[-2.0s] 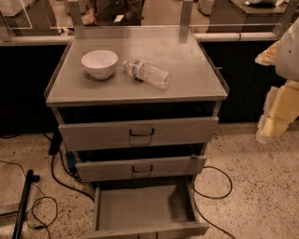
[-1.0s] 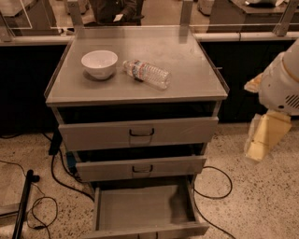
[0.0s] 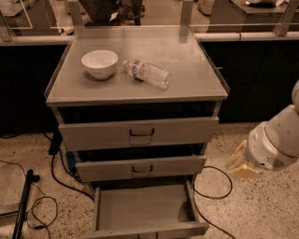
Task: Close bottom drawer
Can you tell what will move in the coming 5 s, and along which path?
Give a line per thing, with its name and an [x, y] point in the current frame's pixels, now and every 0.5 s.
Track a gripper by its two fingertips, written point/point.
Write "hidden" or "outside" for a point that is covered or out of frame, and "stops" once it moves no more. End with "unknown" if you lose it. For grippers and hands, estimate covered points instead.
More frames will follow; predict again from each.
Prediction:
robot gripper with yellow fingers: [229, 174]/[226, 166] [231, 184]/[228, 178] [231, 185]/[228, 178] [222, 191]/[220, 185] [214, 199]/[213, 194] [211, 201]/[210, 196] [209, 204]/[208, 199] [205, 209]/[203, 204] [197, 216]/[196, 211] [191, 222]/[190, 218] [189, 226]/[187, 222]

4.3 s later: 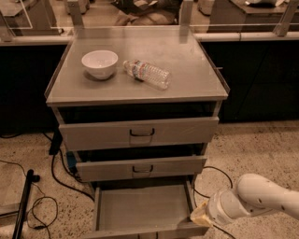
grey bottom drawer with black handle: [145, 211] [145, 211] [145, 211] [145, 211] [145, 211] [145, 211] [145, 211] [145, 211] [145, 211] [145, 208] [144, 204]
robot gripper with yellow fingers: [192, 220]/[191, 216] [190, 225]/[188, 220] [187, 229]/[185, 225] [185, 232]/[183, 228] [184, 235]/[182, 231] [183, 237]/[181, 233] [182, 237]/[180, 235] [181, 237]/[179, 236] [180, 237]/[180, 234] [175, 237]/[180, 229] [169, 228]/[173, 220]

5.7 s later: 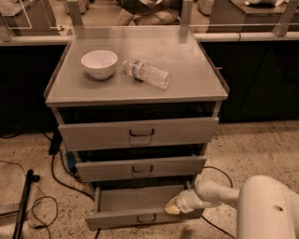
grey bottom drawer with black handle: [144, 201] [144, 199] [144, 198] [144, 196] [144, 194] [144, 197] stops
robot gripper with yellow fingers: [166, 211]/[165, 207] [166, 209]/[165, 205] [165, 211]/[165, 202] [164, 216]/[166, 198] [163, 221]/[168, 195] [165, 214]/[167, 199] [168, 208]/[166, 204] [167, 213]/[168, 204] [166, 219]/[173, 197] [166, 224]/[176, 193] [168, 227]/[175, 198]

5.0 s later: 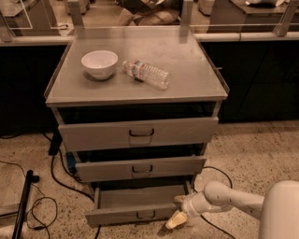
grey bottom drawer with black handle: [144, 199] [144, 199] [144, 199] [144, 199] [144, 199] [144, 199] [144, 199] [144, 195] [143, 186] stops
robot gripper with yellow fingers: [168, 227]/[175, 198] [170, 219]/[171, 209] [171, 217]/[170, 214] [171, 218]/[170, 215] [170, 220]/[169, 216] [169, 221]/[168, 217] [169, 221]/[168, 217] [164, 222]/[168, 205] [159, 214]/[167, 188] [158, 203]/[162, 186] [157, 204]/[161, 185]

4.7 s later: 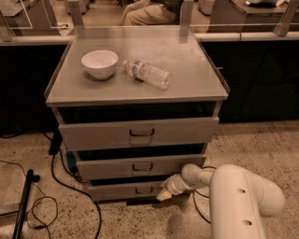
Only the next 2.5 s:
robot gripper with yellow fingers: [157, 199]/[161, 185] [157, 206]/[162, 185] [158, 210]/[163, 185] [160, 210]/[165, 185] [161, 216]/[168, 186] [162, 221]/[170, 187]

